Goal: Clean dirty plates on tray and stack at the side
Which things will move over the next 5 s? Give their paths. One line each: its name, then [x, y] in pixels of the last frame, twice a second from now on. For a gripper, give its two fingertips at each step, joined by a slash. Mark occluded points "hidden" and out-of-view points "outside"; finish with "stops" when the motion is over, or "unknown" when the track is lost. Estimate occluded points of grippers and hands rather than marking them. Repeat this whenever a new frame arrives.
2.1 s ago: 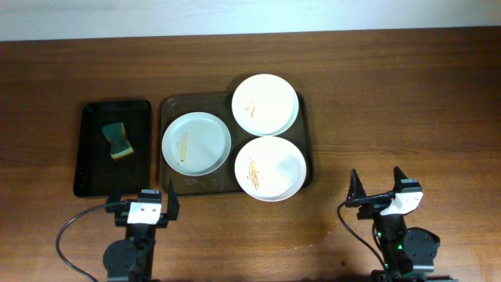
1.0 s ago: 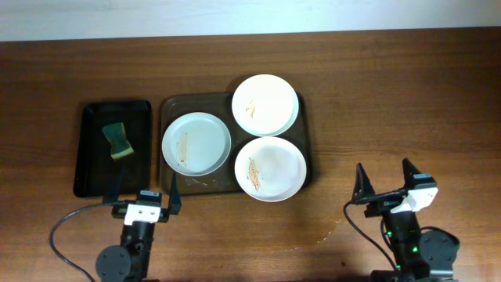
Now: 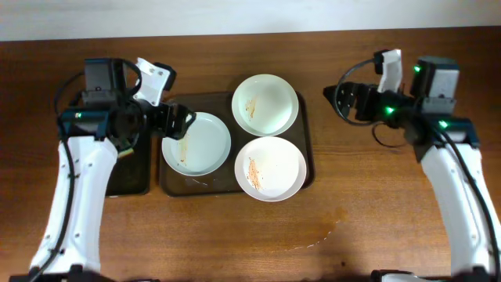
green and yellow sponge: [117, 141] [117, 141] [117, 141] [117, 141] [118, 142] [124, 137] [181, 138] [177, 146] [178, 150] stops
robot's left gripper: [155, 100]/[191, 113] [102, 116]/[142, 103] [93, 130]/[131, 117] [97, 127]/[134, 118] [109, 143]/[125, 136] [124, 133]/[124, 133] [181, 132]/[181, 132] [176, 143]/[176, 143] [190, 142]/[190, 142] [183, 150]/[183, 150] [169, 139]/[169, 139]
robot's right gripper: [325, 91]/[352, 92] [232, 104]/[263, 103] [223, 130]/[237, 130] [225, 141]/[226, 141] [226, 141]/[226, 141] [226, 141]/[226, 141] [227, 141]/[227, 141] [227, 141]/[227, 141] [226, 140]/[226, 140] [223, 138]/[224, 138] [223, 137]/[223, 137]

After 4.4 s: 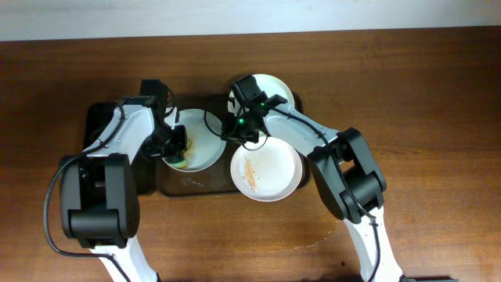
green and yellow sponge: [179, 154] [179, 151] [179, 148] [180, 145] [185, 139] [190, 126] [134, 136] [122, 143] stops
pale blue plate: [193, 140] [193, 140] [193, 139] [192, 138] [192, 137] [192, 134] [193, 135] [207, 126] [211, 107] [261, 108] [324, 115]
robot's left gripper: [177, 152]/[177, 152] [163, 133]/[163, 133] [197, 124]/[197, 124] [180, 142]/[180, 142] [179, 129]/[179, 129] [195, 130]/[195, 130] [117, 135]/[117, 135] stops
robot's right gripper: [224, 138]/[224, 138] [223, 137]/[223, 137] [224, 137]/[224, 137] [224, 137]/[224, 137] [224, 136]/[225, 136] [223, 137]/[223, 137] [224, 135]/[226, 136] [229, 115]/[230, 114] [226, 98]/[226, 98] [246, 91]/[247, 91] [401, 106]/[401, 106]

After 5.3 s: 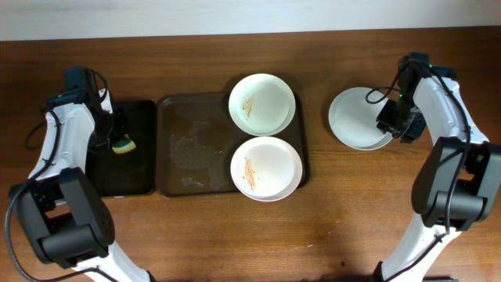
green and yellow sponge: [122, 141] [122, 141] [122, 141] [130, 116] [180, 142] [191, 145] [197, 147] [189, 140] [193, 139] [202, 145] [188, 148]
pinkish white plate: [266, 168] [266, 168] [250, 175] [207, 151] [206, 148] [205, 146] [203, 144] [199, 142] [197, 141] [197, 142] [196, 146]
robot's left gripper: [119, 134]/[119, 134] [119, 134]/[119, 134] [119, 134]/[119, 134] [126, 114]/[126, 114] [190, 136]/[190, 136] [198, 142]/[198, 142] [200, 149]/[200, 149] [189, 152]/[189, 152] [189, 142]/[189, 142] [171, 148]/[171, 148] [171, 136]/[171, 136]
robot's right gripper: [386, 133]/[400, 139] [299, 158]/[315, 159] [284, 173]/[284, 173] [241, 155]/[241, 155] [239, 151]/[239, 151] [239, 151]/[239, 151] [236, 151]/[237, 151] [230, 151]/[230, 151] stops

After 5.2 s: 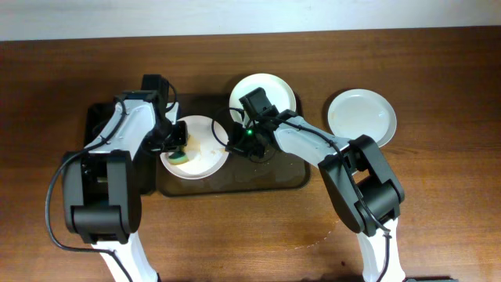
green and yellow sponge: [179, 150] [137, 123] [123, 125] [123, 125] [123, 125] [124, 123] [140, 120] [163, 115] [197, 117] [219, 135] [206, 129]
pinkish white plate: [195, 147] [207, 140] [224, 113] [258, 108] [330, 114] [360, 116] stops
greenish white plate: [262, 105] [263, 105] [265, 103] [265, 103] [265, 103] [265, 103] [253, 113] [235, 130] [225, 130] [224, 130] [221, 126]
robot's left gripper: [174, 147]/[174, 147] [129, 124]/[129, 124] [120, 122]/[120, 122] [120, 123]/[120, 123] [120, 122]/[120, 122] [121, 119]/[121, 119] [123, 119]/[123, 119] [147, 114]/[147, 114] [198, 113]/[198, 113] [226, 142]/[226, 142] [195, 123]/[195, 123]
robot's right gripper: [228, 150]/[229, 150] [247, 145]/[247, 145] [243, 108]/[244, 108] [276, 100]/[276, 100] [399, 117]/[399, 117] [296, 95]/[313, 102] [275, 135]/[275, 135] [258, 129]/[266, 130] [254, 135]/[254, 135] [254, 135]/[255, 135] [250, 135]/[250, 135]

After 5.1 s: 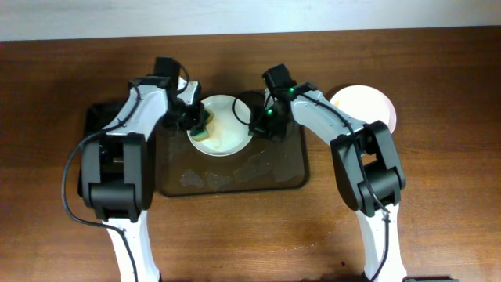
green and yellow sponge: [202, 126] [208, 125] [212, 128] [206, 125] [187, 113] [166, 118] [144, 124] [132, 127] [131, 127] [129, 138] [128, 146]
greenish white plate: [221, 125] [216, 132] [214, 132] [217, 124] [220, 117] [229, 111] [238, 105] [249, 109] [317, 111] [359, 110] [359, 112]
robot's left gripper: [199, 124]/[199, 124] [234, 122]/[234, 122] [201, 142]/[201, 142] [196, 123]/[196, 123] [215, 110]/[215, 110] [143, 113]/[143, 113] [135, 124]/[135, 124] [130, 125]/[130, 125] [130, 124]/[130, 124] [120, 138]/[128, 136] [92, 94]/[135, 80]
robot's right gripper: [250, 134]/[250, 134] [250, 133]/[250, 134] [243, 138]/[243, 138] [246, 135]/[246, 135] [247, 135]/[247, 135] [254, 139]/[254, 139] [263, 108]/[263, 108] [260, 106]/[260, 106] [398, 103]/[399, 103] [375, 118]/[399, 131] [418, 112]/[464, 134]

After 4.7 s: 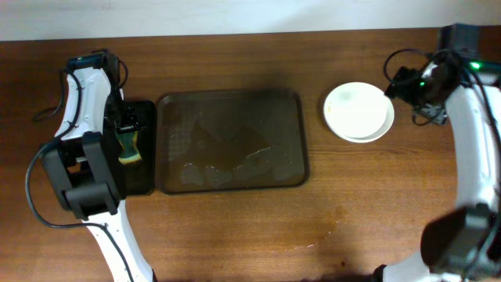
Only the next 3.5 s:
robot's left gripper: [104, 143]/[139, 135] [96, 93]/[139, 79] [96, 93]/[139, 79] [97, 93]/[140, 79] [97, 93]/[140, 79] [91, 90]/[139, 84] [113, 171]/[160, 173] [119, 177]/[164, 180]
robot's right gripper: [391, 91]/[425, 109] [413, 150]/[460, 174] [406, 135]/[456, 146] [357, 168]/[397, 169] stops

